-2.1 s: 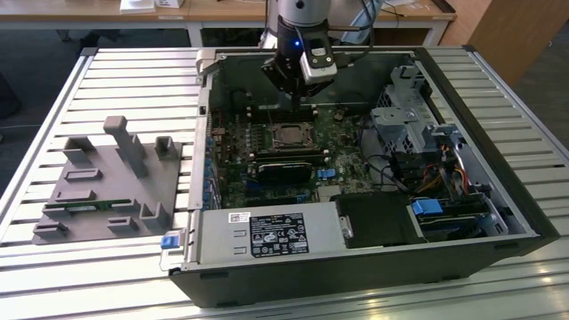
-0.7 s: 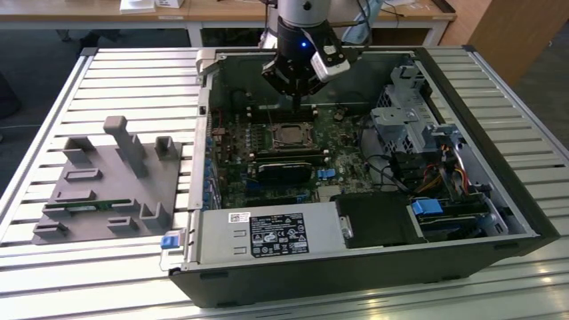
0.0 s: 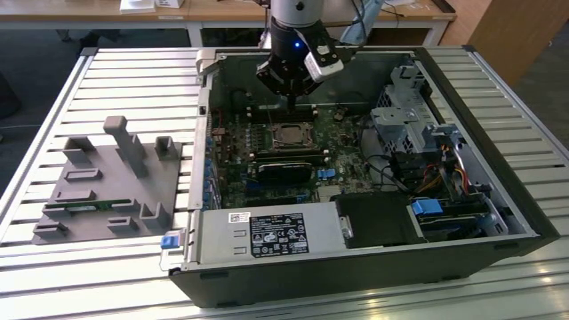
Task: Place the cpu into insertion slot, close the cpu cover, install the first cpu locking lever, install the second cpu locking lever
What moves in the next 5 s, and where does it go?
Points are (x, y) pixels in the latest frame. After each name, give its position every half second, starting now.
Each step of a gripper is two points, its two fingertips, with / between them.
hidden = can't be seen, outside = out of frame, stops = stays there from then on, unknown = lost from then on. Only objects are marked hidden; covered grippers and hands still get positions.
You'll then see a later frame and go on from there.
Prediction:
gripper: (290, 109)/(290, 109) (289, 109)/(289, 109) (289, 109)/(289, 109) (289, 109)/(288, 109) (288, 109)/(288, 109) (284, 109)/(284, 109) (281, 109)/(281, 109) (277, 110)/(277, 110) (272, 110)/(272, 110) (268, 110)/(268, 110) (266, 109)/(265, 109)

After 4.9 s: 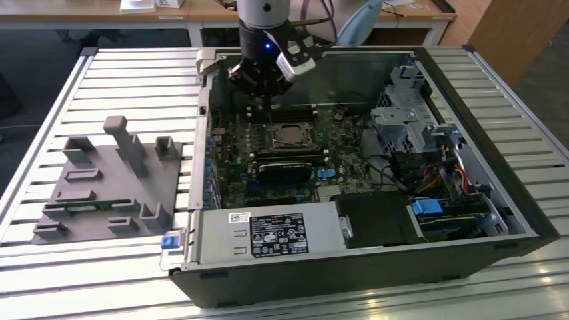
metal cpu locking lever: (270, 116) (270, 116) (270, 116) (270, 116) (270, 116) (271, 116) (271, 116) (271, 116) (273, 115) (276, 115) (282, 116)
gripper: (266, 109)/(266, 109) (263, 109)/(263, 109) (261, 108)/(261, 108) (261, 107)/(260, 107) (262, 107)/(262, 107) (265, 106)/(265, 106) (265, 107)/(265, 107) (266, 106)/(266, 107) (269, 106)/(269, 106) (277, 106)/(276, 106) (284, 106)/(284, 106)

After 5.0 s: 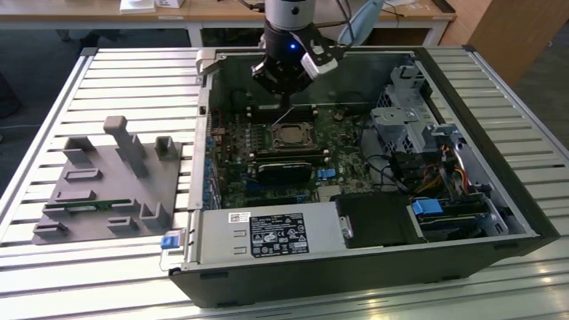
gripper: (284, 106)/(284, 106) (285, 106)/(284, 106) (285, 108)/(285, 108) (286, 109)/(286, 109) (287, 109)/(286, 109) (288, 109)/(287, 109) (289, 111)/(289, 111) (292, 112)/(291, 112) (294, 113)/(294, 113) (296, 114)/(296, 114) (297, 116)/(296, 117)

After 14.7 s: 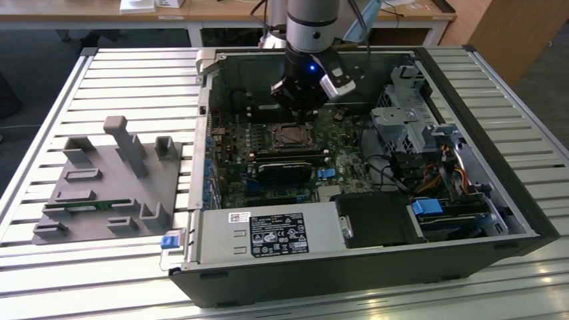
gripper: (300, 122)/(300, 122) (300, 125)/(300, 125) (301, 126)/(300, 126) (301, 125)/(301, 125) (301, 128)/(301, 128) (302, 130)/(302, 130) (302, 132)/(302, 132) (303, 136)/(303, 136) (303, 138)/(303, 138) (301, 139)/(300, 139) (297, 141)/(296, 141)

